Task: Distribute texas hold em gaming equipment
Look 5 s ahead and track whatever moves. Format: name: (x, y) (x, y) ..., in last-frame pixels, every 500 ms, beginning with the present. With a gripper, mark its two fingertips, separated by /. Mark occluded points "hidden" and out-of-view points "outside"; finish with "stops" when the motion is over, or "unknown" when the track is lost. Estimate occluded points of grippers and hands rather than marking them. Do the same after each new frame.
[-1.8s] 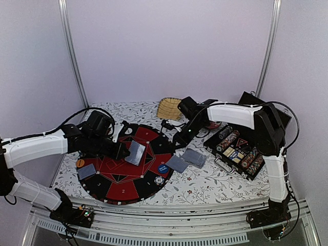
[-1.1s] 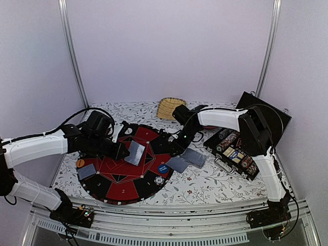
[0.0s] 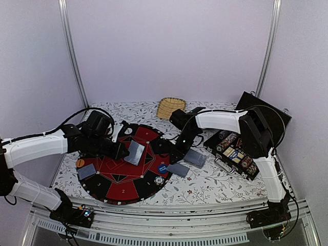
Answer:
blue-backed playing card: (178, 170) (178, 171) (180, 158) (191, 153) (194, 155) stops
blue-backed playing card: (134, 153) (134, 154) (133, 153) (134, 153) (135, 153) (141, 151) (146, 151) (148, 154) (152, 157) stops
left gripper: (130, 154)/(129, 152) (129, 154)/(128, 153) (129, 154)/(128, 153) (129, 154)/(128, 152) (130, 153)/(130, 152) (135, 152)/(135, 151) (139, 152)/(139, 150) (139, 154)/(140, 150) (139, 155)/(139, 149) (140, 158)/(141, 155) (142, 158)/(142, 154)
right gripper: (171, 163)/(174, 163) (172, 163)/(175, 163) (174, 148)/(177, 149) (185, 145)/(187, 146) (184, 142)/(191, 142) (166, 139)/(174, 141) (149, 140)/(156, 144) (150, 146)/(153, 148) (155, 148)/(157, 150) stops

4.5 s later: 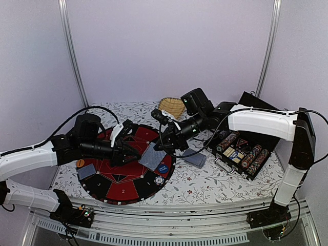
blue-backed playing card: (152, 157) (153, 156) (164, 153) (177, 149) (177, 142) (175, 143) (174, 148) (178, 148) (195, 142) (195, 146) (195, 150)
left gripper: (140, 158)/(141, 155) (142, 158)/(142, 154) (152, 155)/(152, 151) (165, 151)/(164, 147) (168, 151)/(167, 147) (169, 146)/(169, 143) (169, 148)/(169, 146) (174, 147)/(174, 145) (167, 148)/(166, 141) (164, 148)/(163, 141) (161, 149)/(160, 141)
right gripper: (155, 148)/(157, 150) (155, 147)/(157, 149) (167, 145)/(169, 147) (181, 142)/(182, 144) (181, 135)/(182, 137) (179, 136)/(179, 138) (180, 141)/(180, 143) (181, 145)/(182, 147) (196, 140)/(197, 142) (197, 144)/(198, 145) (197, 148)/(198, 149)

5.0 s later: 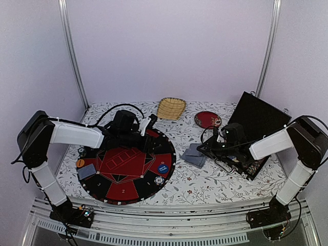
blue-backed playing card: (195, 150) (192, 154) (190, 156) (190, 156) (188, 157) (189, 156) (189, 157) (189, 157) (188, 158) stops
left gripper: (161, 149)/(160, 141) (170, 148)/(171, 144) (176, 150)/(179, 147) (178, 154)/(182, 151) (179, 156)/(182, 154) (178, 156)/(181, 154) stops
right gripper: (197, 148)/(198, 150) (201, 146)/(202, 149) (202, 148)/(204, 151) (201, 152)/(202, 155) (198, 155)/(200, 157) (200, 155)/(202, 157) (200, 153)/(203, 156) (198, 151)/(200, 153) (195, 153)/(197, 155) (193, 156)/(195, 158) (193, 157)/(195, 159)

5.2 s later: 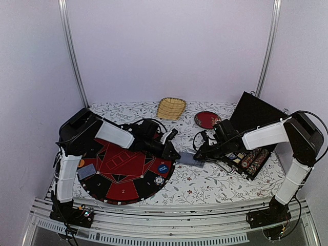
blue-backed playing card: (187, 158) (185, 158) (172, 151) (163, 156) stops
left gripper: (178, 159)/(181, 157) (176, 156)/(179, 154) (164, 150)/(166, 148) (156, 156)/(158, 154) (156, 155)/(160, 151) (169, 154)/(174, 152) (170, 156)/(174, 154) (175, 157)/(179, 155) (179, 158)/(182, 155) (176, 151)/(181, 148) (169, 144)/(173, 141)
right gripper: (193, 157)/(195, 159) (194, 157)/(196, 159) (194, 157)/(196, 159) (194, 156)/(196, 158) (190, 136)/(193, 139) (200, 142)/(202, 145) (210, 158)/(213, 161) (205, 160)/(209, 162) (201, 158)/(203, 161) (197, 145)/(203, 151) (190, 158)/(203, 162)

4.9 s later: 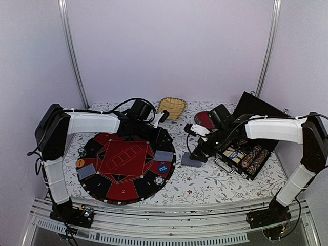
blue-backed playing card: (192, 158) (192, 158) (192, 158) (192, 158) (190, 154) (192, 157) (189, 150) (184, 147) (183, 147) (179, 151) (178, 151)
deck of blue-backed cards: (192, 159) (192, 159) (192, 159) (192, 159) (190, 155) (192, 158) (189, 151) (184, 148) (183, 148) (180, 151) (178, 152)
left gripper: (169, 144)/(173, 141) (169, 147)/(173, 143) (169, 148)/(173, 145) (169, 148)/(173, 145) (169, 150)/(173, 146) (170, 150)/(174, 146) (175, 150)/(180, 146) (174, 151)/(178, 145) (172, 150)/(176, 144) stops
right gripper: (190, 157)/(202, 161) (192, 166)/(204, 169) (192, 167)/(205, 169) (192, 166)/(204, 168) (190, 163)/(199, 163) (193, 166)/(201, 165) (190, 158)/(199, 157) (184, 156)/(193, 155) (183, 156)/(192, 155) (184, 160)/(191, 157) (182, 159)/(189, 156)

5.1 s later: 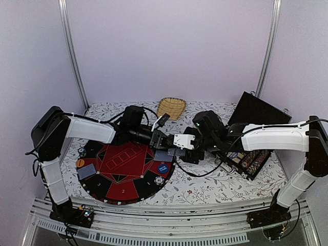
left gripper: (171, 148)/(174, 143) (171, 148)/(174, 143) (170, 147)/(174, 143) (169, 146)/(173, 141) (167, 144)/(170, 140) (165, 143)/(169, 139) (165, 143)/(169, 139) (168, 143)/(172, 138) (170, 143)/(173, 139) (169, 144)/(172, 141) (169, 143)/(171, 141)
right gripper: (181, 159)/(188, 156) (181, 156)/(188, 154) (181, 155)/(188, 153) (181, 154)/(188, 152) (181, 154)/(188, 152) stops

